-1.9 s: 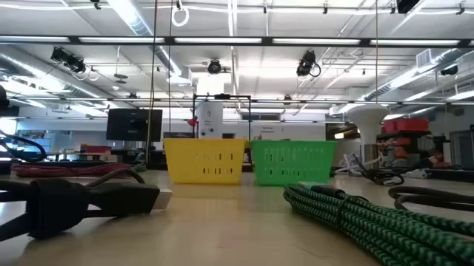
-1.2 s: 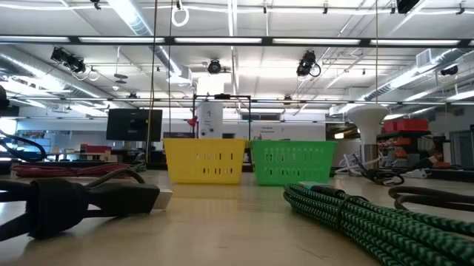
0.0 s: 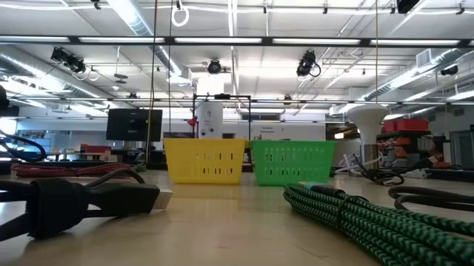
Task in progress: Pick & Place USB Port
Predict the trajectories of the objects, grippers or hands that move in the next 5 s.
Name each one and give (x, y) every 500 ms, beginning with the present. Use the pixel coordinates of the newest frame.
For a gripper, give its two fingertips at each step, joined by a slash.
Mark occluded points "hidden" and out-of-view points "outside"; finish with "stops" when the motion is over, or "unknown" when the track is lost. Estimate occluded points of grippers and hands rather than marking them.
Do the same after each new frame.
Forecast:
short black cable: (378, 174) (378, 174) (378, 174) (378, 174) (378, 174) (378, 174) (378, 174) (378, 174) (377, 175) (365, 176) (339, 136)
robot's left gripper: outside outside outside (201, 49)/(201, 46) (210, 87)/(211, 86) (214, 82)/(215, 81) stops
robot's right gripper: outside outside outside (373, 91)/(373, 94) (393, 135)/(393, 136) (389, 141)/(386, 145) (376, 149)/(375, 156) (371, 162)/(372, 167) (364, 168)/(365, 173) (348, 178)/(347, 178) (328, 137)/(328, 137)

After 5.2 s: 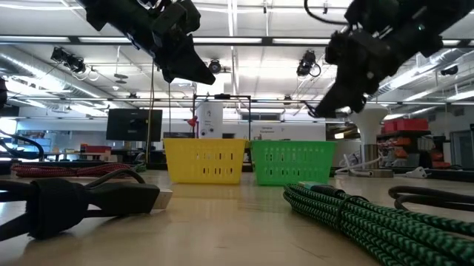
short black cable: (326, 109) (298, 110) (286, 142) (284, 159) stops
robot's right gripper: (315, 108)/(315, 108) (285, 111)/(285, 111) (275, 116)/(276, 118) (281, 118)/(286, 119) (301, 141)/(308, 142) (300, 159)/(309, 160) (301, 161)/(310, 163) (301, 167)/(308, 168) (302, 159)/(302, 159) (291, 111)/(291, 111) (292, 99)/(292, 99)

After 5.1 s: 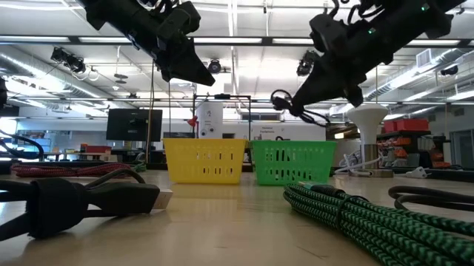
coiled black cable: (298, 109) (294, 139) (291, 164) stops
green braided cable: hidden hidden hidden hidden hidden hidden hidden hidden (286, 7) (264, 3) (243, 10)
robot's left gripper: (213, 84)/(214, 83) (213, 84)/(214, 83) (213, 84)/(214, 83) (218, 77)/(219, 76) (219, 76)/(219, 75) (219, 76)/(219, 75) (226, 65)/(226, 63) (239, 29)/(241, 23) (243, 6)/outside outside outside
robot's right gripper: (292, 104)/(292, 104) (282, 108)/(285, 111) (295, 113)/(301, 114) (308, 142)/(312, 142) (302, 163)/(307, 162) (306, 174)/(309, 173) (300, 145)/(300, 145) (291, 42)/(291, 42) (276, 2)/(276, 2) outside outside

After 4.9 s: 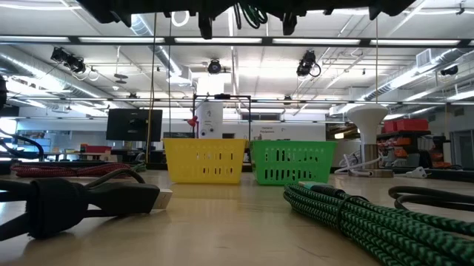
green braided cable: (249, 3) (228, 29) (220, 77) (214, 123) (213, 141) (216, 156) stops
robot's left gripper: outside (241, 31)/(241, 30) (228, 81)/(228, 80) (226, 134)/(226, 134) (221, 147)/(226, 143) (225, 144)/(234, 136) (223, 114)/(230, 108) (201, 141)/(208, 136) (209, 163)/(220, 158) (209, 175)/(211, 174) (241, 76)/(242, 73)
robot's right gripper: outside (257, 12)/(256, 21) (292, 8)/(291, 16) (295, 15)/(294, 22) (296, 17)/(295, 24) (296, 29)/(295, 35) stops

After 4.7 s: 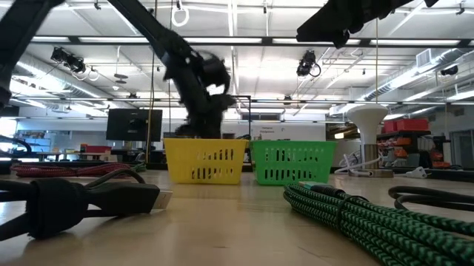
black cable with red strap: hidden (253, 15) (257, 4) (255, 4) (253, 3) (251, 2) (261, 14) (282, 60) (297, 95) (306, 111) (298, 147)
robot's left gripper: (218, 149)/(220, 147) (254, 22)/(254, 18) (264, 5)/(264, 1) (257, 5)/(257, 1) (257, 3)/outside (258, 2)/outside (255, 16)/(256, 1) (241, 34)/(243, 22) (236, 42)/(239, 31) stops
robot's right gripper: (297, 33)/(296, 39) (282, 10)/(281, 18) outside (268, 6)/(268, 15) outside outside (268, 3)/(268, 4) (287, 50)/(287, 51) (309, 91)/(309, 92) (314, 101)/(314, 101) (310, 100)/(310, 108)

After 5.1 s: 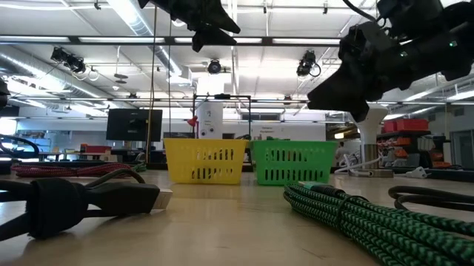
green braided cable: (130, 168) (130, 168) (130, 168) (130, 168) (130, 168) (134, 168) (151, 142) (177, 103) (193, 96) (202, 112) (203, 140)
robot's left gripper: (236, 43)/(239, 32) (166, 92)/(173, 89) (140, 99)/(154, 99) (133, 128)/(146, 132) (128, 171)/(144, 170) (127, 172)/(138, 172) (150, 159)/(151, 159) (178, 101)/(179, 99) (186, 108)/(187, 107) (195, 121)/(196, 120) (195, 132)/(201, 126)
robot's right gripper: (306, 96)/(307, 105) (297, 69)/(297, 79) (298, 63)/(296, 72) (302, 46)/(298, 58) (303, 40)/(298, 52) (303, 37)/(298, 49) (303, 39)/(298, 51) (301, 48)/(297, 59) stops

